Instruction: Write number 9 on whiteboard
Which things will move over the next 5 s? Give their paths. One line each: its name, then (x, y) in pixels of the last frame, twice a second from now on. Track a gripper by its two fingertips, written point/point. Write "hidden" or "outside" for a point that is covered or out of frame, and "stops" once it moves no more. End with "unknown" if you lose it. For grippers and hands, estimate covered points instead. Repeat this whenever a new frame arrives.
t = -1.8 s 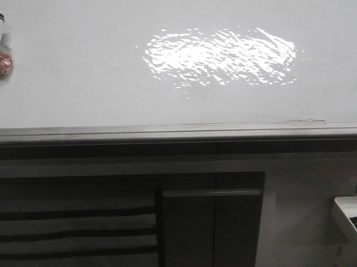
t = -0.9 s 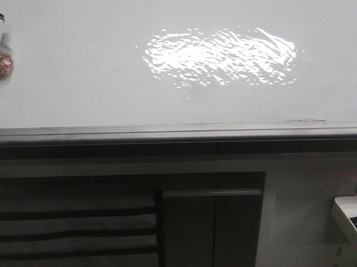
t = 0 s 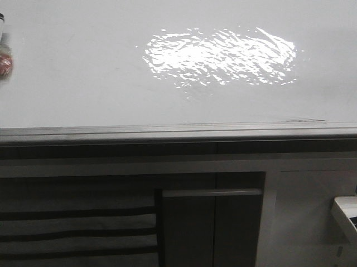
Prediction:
white marker with taped red magnet: (2, 53) (2, 53) (2, 53) (2, 53) (2, 53) (2, 53) (4, 52) (3, 49) (11, 19) (84, 43) (112, 57)
left gripper: outside outside outside outside outside (5, 94)/(0, 74) (2, 90)/(0, 75) outside (0, 52)/(0, 31) (42, 92)/(45, 56) (65, 106)/(70, 64)

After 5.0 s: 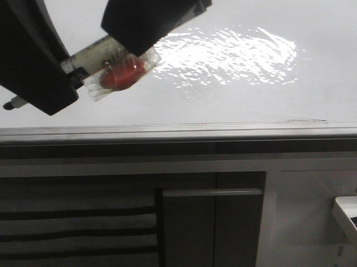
white marker with taped red magnet: (112, 57) (128, 50) (144, 43) (208, 29) (276, 23) (253, 47) (241, 73) (228, 99) (223, 58) (221, 28) (220, 15)
left gripper: (65, 106)/(70, 64) (60, 93)/(68, 57) (56, 79)/(65, 50) (53, 71)/(64, 46) outside outside outside outside outside (190, 46)/(191, 12) (189, 45)/(190, 12)
right gripper: (122, 43)/(139, 36) (141, 42)/(156, 36) (160, 41)/(172, 35) (224, 29)/(235, 28) (286, 24)/(299, 27) (256, 49)/(270, 51) (245, 75)/(258, 75) (233, 101)/(247, 99) (234, 60)/(246, 58) (243, 31)/(251, 26) (246, 19)/(253, 14)

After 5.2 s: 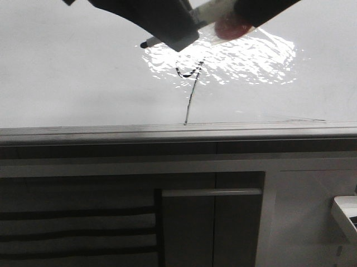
white marker with taped red magnet: (220, 15) (147, 23) (75, 32) (2, 40) (6, 49) stops
left gripper: (189, 44)/(190, 12) outside outside outside (9, 86)/(16, 55) (4, 76)/(2, 40) outside outside outside outside outside

